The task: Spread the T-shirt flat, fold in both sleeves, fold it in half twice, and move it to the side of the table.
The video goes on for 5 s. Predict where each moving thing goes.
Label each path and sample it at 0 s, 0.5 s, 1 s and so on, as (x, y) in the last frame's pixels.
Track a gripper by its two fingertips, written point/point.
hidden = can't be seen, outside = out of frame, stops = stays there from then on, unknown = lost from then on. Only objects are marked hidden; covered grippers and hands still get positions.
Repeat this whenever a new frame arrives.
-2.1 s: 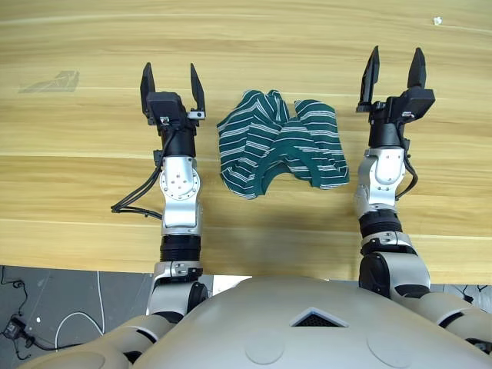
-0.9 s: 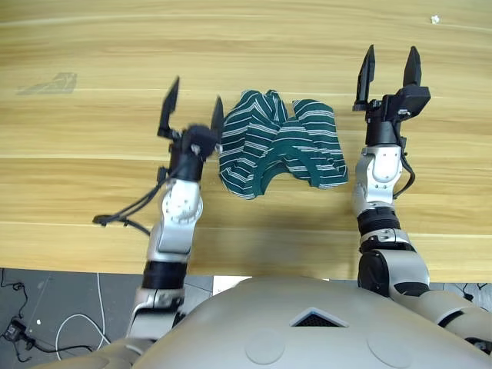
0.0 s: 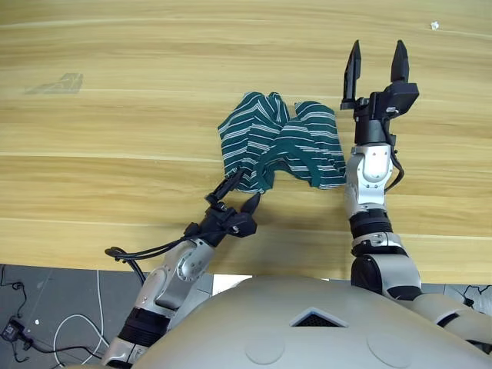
left gripper: (244, 169)/(260, 193) (257, 171)/(265, 181) (259, 177)/(270, 190) (261, 182)/(273, 195) (259, 174)/(272, 191) (258, 170)/(271, 186) (259, 169)/(268, 179) (261, 168)/(265, 172) (256, 170)/(263, 180) (252, 172)/(260, 187) (248, 175)/(258, 194)
right gripper: (357, 40)/(400, 40) (356, 42)/(397, 42) (354, 41)/(395, 41) (352, 41)/(394, 40) (351, 40)/(393, 39) (351, 39)/(393, 39) (351, 39)/(392, 39) (351, 39)/(392, 39) (340, 91)/(370, 84) (329, 144)/(348, 128) (318, 196)/(326, 172)

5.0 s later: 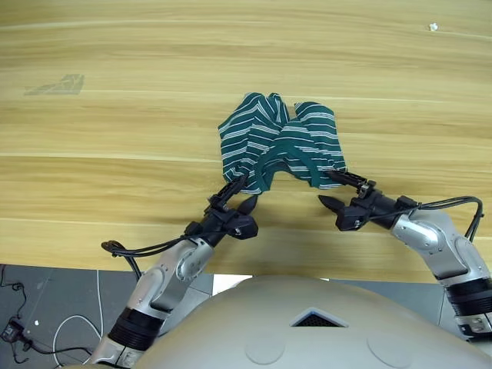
green striped T-shirt: (280, 142) (280, 141) (277, 138) (272, 135) (272, 134) (272, 132) (272, 131) (285, 131) (296, 64) (290, 13) (291, 22)
left gripper: (248, 175)/(258, 194) (249, 173)/(259, 194) (251, 170)/(260, 192) (254, 167)/(265, 184) (254, 166)/(263, 179) (254, 165)/(260, 174) (254, 165)/(258, 168) (228, 132)/(233, 138) outside outside outside
right gripper: (318, 196)/(326, 172) (323, 179)/(325, 175) (316, 170)/(317, 165) (320, 138)/(324, 131) (322, 135)/(326, 128) (324, 132)/(328, 125) (326, 129)/(330, 121) (337, 134)/(341, 127) outside outside outside

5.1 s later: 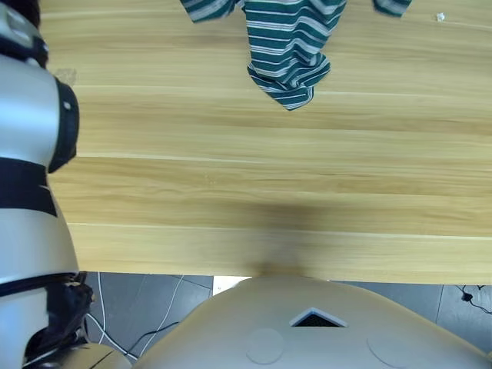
green striped T-shirt: (292, 27) (291, 68) (290, 122) (298, 101) (306, 36) (300, 45) (294, 54) (293, 88) (293, 122) (293, 156) (294, 168)
left gripper: outside (203, 59)/(203, 64) (198, 139)/(199, 144) (196, 131)/(197, 137) outside outside outside outside outside (234, 234)/(234, 238) (231, 240)/(223, 270)
right gripper: outside outside (377, 124)/(377, 118) (374, 105)/(375, 99) outside outside outside outside outside (332, 239)/(332, 234) (350, 276)/(344, 255)

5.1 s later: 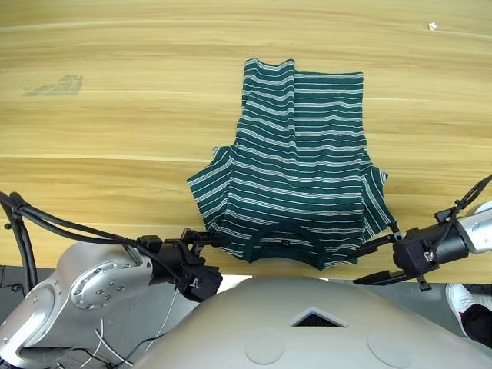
green striped T-shirt: (294, 170) (294, 170) (297, 167) (302, 170) (302, 187) (302, 187) (298, 184) (293, 180) (288, 175) (290, 173) (291, 171)
left gripper: (231, 241)/(221, 274) (195, 142)/(199, 187) (202, 149)/(206, 192) (219, 167)/(223, 209) (206, 179)/(200, 215) (230, 97)/(232, 140) (232, 72)/(243, 116) (226, 69)/(244, 111) (216, 66)/(242, 105) (213, 62)/(240, 100) (200, 74)/(231, 107)
right gripper: (353, 281)/(346, 258) (366, 228)/(362, 192) (377, 219)/(376, 186) (384, 220)/(381, 189) (400, 211)/(399, 179) (369, 130)/(375, 95) (355, 106)/(363, 71) (348, 105)/(357, 70) (345, 103)/(353, 70) (347, 103)/(357, 70) (351, 92)/(365, 57)

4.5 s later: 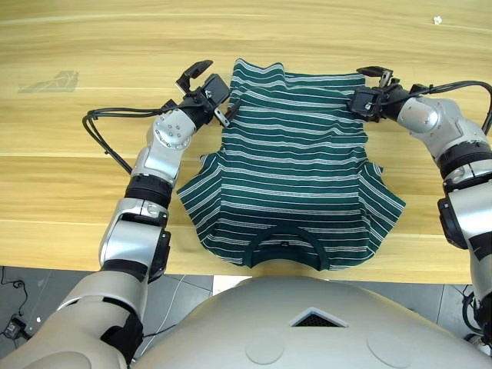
green striped T-shirt: (291, 173) (291, 171) (291, 171) (294, 167) (296, 165) (295, 165) (294, 166) (294, 166) (297, 166) (300, 165) (301, 165)
left gripper: (213, 62)/(240, 100) (199, 75)/(230, 108) (171, 59)/(210, 86) (175, 50)/(219, 77) (167, 95)/(216, 111) (168, 158)/(204, 158) (183, 190)/(199, 184) (189, 190)/(194, 187) (201, 190)/(205, 189) (234, 197)/(238, 197) (252, 201)/(263, 205)
right gripper: (347, 103)/(357, 70) (351, 91)/(365, 56) (340, 93)/(352, 59) (336, 90)/(350, 56) outside outside (480, 1)/(490, 1) (469, 4)/(490, 5) (459, 9)/(490, 10) (452, 14)/(490, 14) (439, 32)/(481, 26)

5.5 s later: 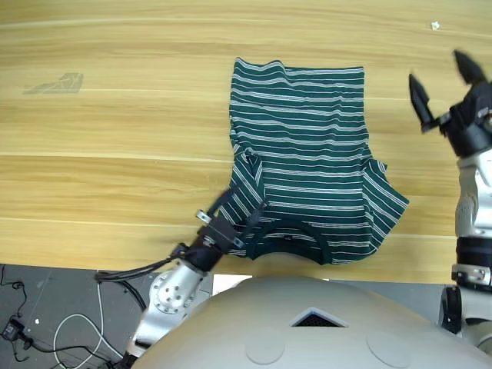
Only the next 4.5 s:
left gripper: (239, 185)/(266, 202) (159, 162)/(186, 166) (97, 145)/(123, 139) (107, 149)/(131, 143) (121, 149)/(146, 145) (135, 151)/(158, 148) (148, 148)/(171, 147) (184, 176)/(193, 184) (221, 204)/(215, 220) (225, 223)/(221, 229)
right gripper: (410, 73)/(454, 50) (401, 149)/(427, 132) (395, 208)/(404, 198) (396, 202)/(399, 198) (370, 193)/(372, 189) (335, 195)/(337, 191) (331, 217)/(332, 193) (342, 229)/(341, 206) (354, 241)/(350, 220) (352, 239)/(350, 231)

